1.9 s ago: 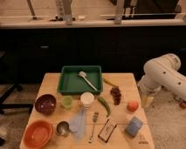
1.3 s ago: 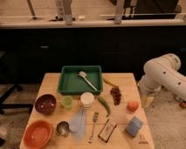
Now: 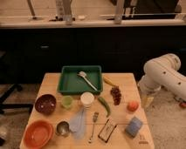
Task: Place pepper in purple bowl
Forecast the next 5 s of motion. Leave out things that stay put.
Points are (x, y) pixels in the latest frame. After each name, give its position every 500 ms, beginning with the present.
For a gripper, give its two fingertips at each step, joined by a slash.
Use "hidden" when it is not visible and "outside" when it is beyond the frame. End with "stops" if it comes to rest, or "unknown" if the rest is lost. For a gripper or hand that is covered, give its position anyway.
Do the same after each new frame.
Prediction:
robot's right gripper: (144, 107)/(138, 86) (144, 107)/(138, 86) (144, 107)/(138, 86) (142, 107)/(130, 87) (140, 105)/(123, 89) (138, 105)/(120, 90) (136, 105)/(118, 91) (131, 103)/(112, 94) (125, 100)/(105, 94) (120, 99)/(101, 96) (116, 97)/(98, 96)

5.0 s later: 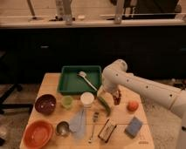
robot's right gripper: (116, 97)/(98, 96) (116, 96)/(98, 96) (116, 99)/(98, 99) (115, 99)/(97, 101) (112, 100)/(95, 103) (112, 101)/(95, 103) (113, 101)/(96, 102) (113, 101)/(96, 101) (110, 102)/(97, 102) (105, 101)/(103, 101) (104, 101)/(103, 101)

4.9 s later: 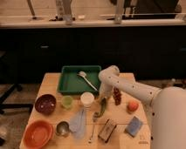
green chili pepper: (103, 107) (104, 106) (103, 103) (103, 99) (100, 97) (97, 96) (96, 96) (96, 96) (90, 96) (80, 96) (75, 97)
robot's right gripper: (104, 101)/(103, 101) (104, 100)/(103, 100) (105, 96)/(103, 96) (103, 93)/(102, 93) (102, 91)/(100, 91) (99, 90)/(98, 90) (98, 90)/(97, 90) (98, 90)/(97, 90) (93, 89)/(92, 89) (86, 89)/(85, 89) (82, 90)/(81, 89)

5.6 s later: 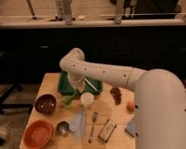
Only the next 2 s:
green chili pepper: (71, 97) (64, 98) (57, 99) (52, 99) (48, 100)
robot's right gripper: (79, 91)/(78, 90) (71, 92)/(70, 91) (65, 94)/(64, 93) (61, 94)/(60, 93) (56, 94)/(55, 93)

